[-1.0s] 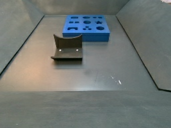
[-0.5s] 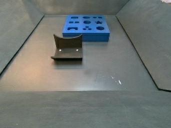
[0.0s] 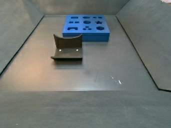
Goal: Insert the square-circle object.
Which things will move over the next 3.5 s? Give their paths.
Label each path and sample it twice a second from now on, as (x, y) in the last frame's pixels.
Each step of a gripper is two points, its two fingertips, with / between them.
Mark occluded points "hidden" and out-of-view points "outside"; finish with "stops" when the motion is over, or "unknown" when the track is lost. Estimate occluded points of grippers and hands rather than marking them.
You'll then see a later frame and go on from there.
red square-circle peg: hidden hidden (95, 1) (98, 3) (100, 5) (100, 8) (98, 10) (98, 11)
robot gripper: outside outside outside outside outside (101, 5)/(100, 4) (99, 8)/(99, 7) (99, 11)/(98, 10)

